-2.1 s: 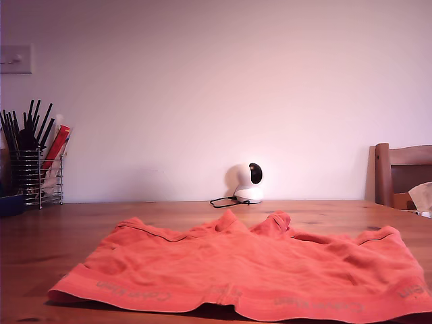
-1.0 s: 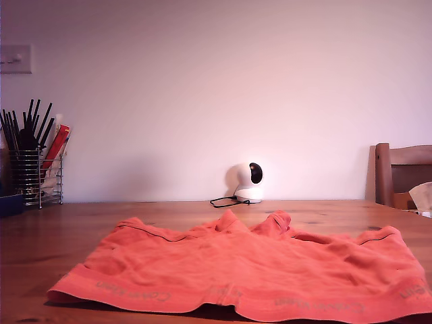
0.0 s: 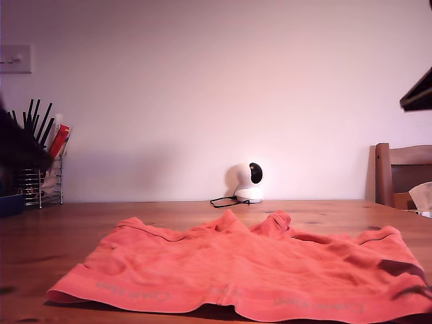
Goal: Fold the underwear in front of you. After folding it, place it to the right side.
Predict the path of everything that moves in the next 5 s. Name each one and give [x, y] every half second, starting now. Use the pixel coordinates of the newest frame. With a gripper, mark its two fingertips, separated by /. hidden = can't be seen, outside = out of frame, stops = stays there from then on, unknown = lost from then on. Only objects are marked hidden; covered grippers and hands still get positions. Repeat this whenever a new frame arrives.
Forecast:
coral pink underwear: [246, 269] [246, 269] [246, 269] [244, 269] [237, 269] [229, 269] [221, 269] [219, 270] [218, 271] [207, 275] [201, 278]
robot's left gripper: [50, 164]/[50, 164] [98, 202]/[98, 202] [142, 219]/[142, 219] [115, 284]/[116, 284] [103, 274]/[103, 274] [90, 276]/[90, 276] [80, 277]/[80, 277] [94, 259]/[94, 260] [119, 253]/[119, 253] [140, 248]/[140, 248] [173, 243]/[173, 243]
robot's right gripper: [403, 104]/[404, 105] [404, 142]/[405, 143] [402, 167]/[403, 168] [398, 160]/[399, 161] [372, 167]/[373, 168] [319, 220]/[320, 221] [320, 259]/[321, 259] [296, 268]/[297, 268] [268, 281]/[269, 281] [217, 294]/[218, 294] [216, 294]/[217, 294]

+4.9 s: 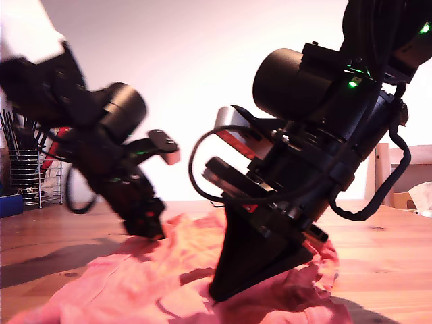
coral pink underwear: [200, 278] [204, 277] [200, 270] [201, 271] [211, 274] stops
robot's left gripper: [167, 244]/[167, 244] [170, 241]/[170, 241] [141, 236]/[142, 236] [150, 233]/[153, 236] [150, 229]/[153, 232] [144, 211]/[144, 211] [156, 188]/[156, 188] [154, 135]/[155, 134] [125, 136]/[125, 135] [95, 146]/[96, 146] [49, 181]/[49, 181]
robot's right gripper: [211, 299]/[212, 299] [247, 278]/[247, 278] [246, 272]/[247, 272] [239, 269]/[240, 269] [237, 266]/[238, 266] [235, 261]/[235, 261] [233, 238]/[234, 238] [238, 181]/[239, 181] [273, 162]/[274, 162] [313, 148]/[314, 148] [348, 178]/[349, 179]

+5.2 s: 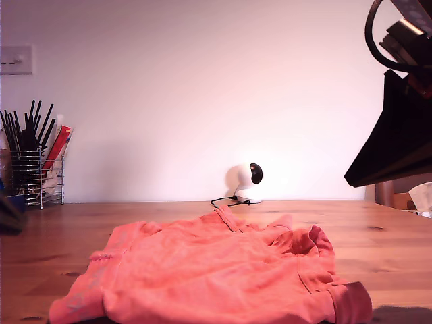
robot's left gripper: [24, 227]/[24, 227] [0, 289]/[30, 255] [26, 323]/[69, 272] [71, 321]/[112, 270] [76, 323]/[116, 274] outside/[119, 279] stops
robot's right gripper: [348, 181]/[348, 181] [338, 168]/[339, 168] [337, 165]/[337, 166] [344, 176]/[345, 176] [344, 235]/[370, 252] [329, 278]/[358, 301] [341, 271]/[372, 293] [352, 278]/[384, 300] [343, 295]/[375, 320] [317, 296]/[347, 322] [312, 310]/[324, 320]

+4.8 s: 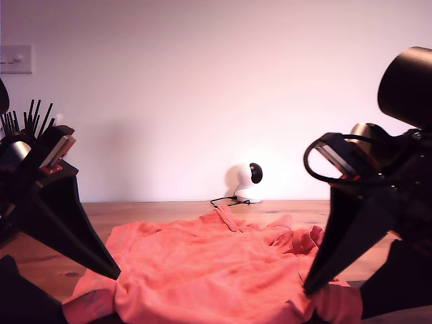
coral pink underwear: [213, 273] [213, 272] [213, 272] [211, 272] [210, 272] [208, 271] [207, 272] [210, 277] [197, 286] [202, 278] [197, 263]
robot's left gripper: outside/[118, 281] outside/[113, 292] [92, 318]/[92, 318] outside/[104, 304] [77, 273]/[96, 262] [98, 252]/[105, 268] [93, 300]/outside outside outside [70, 278]/[69, 279] [58, 258]/[58, 259]
robot's right gripper: [303, 298]/[330, 322] [318, 315]/[322, 318] [315, 314]/[319, 316] [311, 308]/[314, 311] [310, 308]/[314, 310] [304, 300]/[308, 302] [299, 293]/[302, 296] [322, 320]/[325, 323] [385, 299]/[389, 302] [348, 199]/[351, 202] [292, 188]/[295, 189]

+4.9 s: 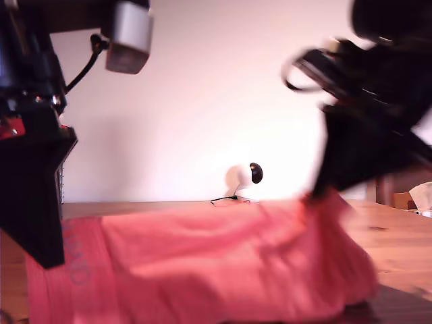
coral pink underwear: [199, 265] [187, 252] [171, 241] [165, 232] [164, 242] [163, 243] [159, 244] [158, 244] [159, 246] [160, 250] [181, 261]
robot's left gripper: [61, 262]/[61, 263] [70, 225]/[70, 226] [71, 202]/[72, 203] [74, 205]/[75, 205] [75, 240]/[76, 240] [72, 245]/[73, 245] [65, 253]/[66, 254] [65, 256]/[66, 256] [66, 259]/[67, 259] [62, 267]/[62, 268] [80, 281]/[80, 281]
robot's right gripper: [313, 207]/[316, 209] [258, 197]/[260, 199] [222, 174]/[224, 176] [208, 168]/[210, 170] [195, 201]/[197, 202] [186, 204]/[193, 206] [170, 170]/[179, 174] [156, 193]/[157, 194] [172, 250]/[173, 250] [180, 264]/[181, 264] [220, 278]/[220, 278]

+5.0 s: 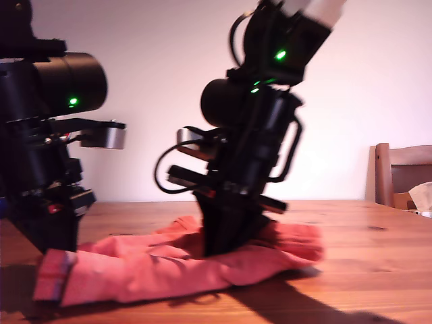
coral pink underwear: [181, 261] [245, 281] [270, 289] [270, 289] [270, 288] [269, 285] [269, 283] [256, 276] [236, 266] [215, 253] [200, 240]
robot's left gripper: [80, 281]/[80, 281] [117, 308]/[117, 309] [123, 313]/[124, 314] [125, 312]/[126, 313] [125, 312]/[126, 313] [125, 312]/[126, 313] [121, 309]/[122, 310] [114, 268]/[114, 268] [92, 256]/[92, 257] [99, 216]/[100, 217] [104, 190]/[105, 190]
robot's right gripper: [220, 278]/[220, 278] [297, 310]/[298, 310] [289, 251]/[290, 251] [278, 189]/[299, 197] [271, 210]/[292, 218] [267, 240]/[279, 244] [261, 211]/[262, 211] [266, 214]/[267, 215] [250, 181]/[251, 182] [245, 175]/[245, 176] [239, 165]/[240, 165]

